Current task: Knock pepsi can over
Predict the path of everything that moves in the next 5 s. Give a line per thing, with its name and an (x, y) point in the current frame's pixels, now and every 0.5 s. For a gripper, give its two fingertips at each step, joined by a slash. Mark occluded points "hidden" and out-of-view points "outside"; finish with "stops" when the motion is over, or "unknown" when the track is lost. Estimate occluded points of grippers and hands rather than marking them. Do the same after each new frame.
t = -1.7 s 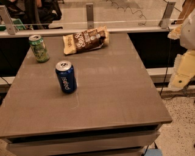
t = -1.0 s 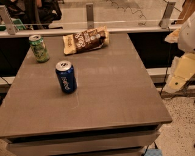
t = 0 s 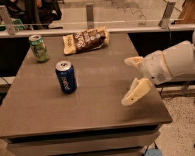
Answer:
blue pepsi can: (66, 77) (66, 77) (66, 77) (66, 77) (66, 77) (66, 77) (65, 76) (64, 74) (66, 66) (68, 55) (70, 44)
robot gripper with yellow fingers: (123, 104)/(125, 61) (97, 101)/(101, 59) (86, 100)/(91, 58) (82, 100)/(88, 58) (75, 99)/(83, 58) (66, 98)/(75, 62) (59, 90)/(66, 66) (55, 83)/(61, 66) (59, 75)/(62, 59) (65, 65)/(63, 49) (70, 56)/(64, 40)

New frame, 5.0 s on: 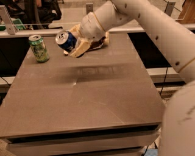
blue pepsi can: (70, 44) (72, 53) (74, 63) (74, 69) (69, 67) (69, 70) (73, 74) (77, 77) (78, 78) (79, 78) (80, 78)
robot gripper with yellow fingers: (70, 56)/(64, 40) (76, 64)/(66, 50) (82, 73)/(68, 60) (84, 78)/(66, 67) (80, 76)/(59, 68) (80, 76)/(58, 72) (84, 78)/(62, 77) (88, 80)/(67, 81) (89, 81)/(68, 81) (90, 81)/(69, 82) (91, 81)/(70, 82)

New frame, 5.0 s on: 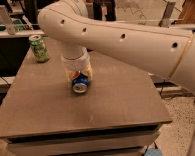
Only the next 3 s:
blue pepsi can: (80, 78) (80, 78) (78, 78) (76, 78) stops
robot gripper with yellow fingers: (91, 81)/(70, 82) (97, 79)/(63, 82) (104, 76)/(56, 80) (105, 75)/(57, 79) (105, 72)/(56, 77) (109, 65)/(56, 65) (118, 48)/(58, 36)

